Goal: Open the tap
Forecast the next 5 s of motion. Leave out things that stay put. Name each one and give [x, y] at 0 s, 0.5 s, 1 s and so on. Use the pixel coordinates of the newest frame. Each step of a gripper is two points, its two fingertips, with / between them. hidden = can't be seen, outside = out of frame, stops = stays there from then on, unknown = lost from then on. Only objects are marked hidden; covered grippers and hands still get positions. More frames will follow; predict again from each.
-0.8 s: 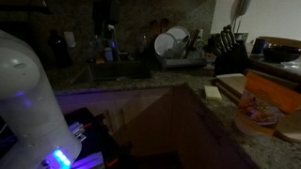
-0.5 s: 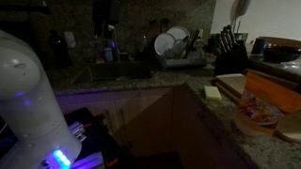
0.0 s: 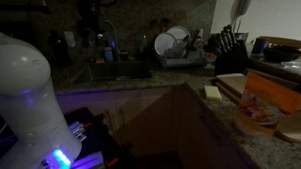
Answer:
black robot gripper: [85, 46]/[99, 44] [86, 52]/[101, 47] [93, 50]/[110, 47] [98, 51]/[116, 50] [97, 64]/[116, 63] [101, 62]/[119, 61] [107, 61]/[124, 60] [114, 61]/[130, 59] [114, 60]/[129, 60] [114, 59]/[129, 59] [114, 57]/[129, 58]

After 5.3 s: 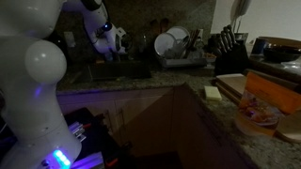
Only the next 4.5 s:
black robot gripper: [115, 56]/[129, 57] [117, 54]/[129, 57] [118, 53]/[129, 58] [120, 52]/[130, 58] [122, 51]/[131, 58] [124, 51]/[131, 58] [125, 52]/[130, 57] [126, 51]/[130, 55] [126, 50]/[130, 54] [127, 48]/[130, 52]

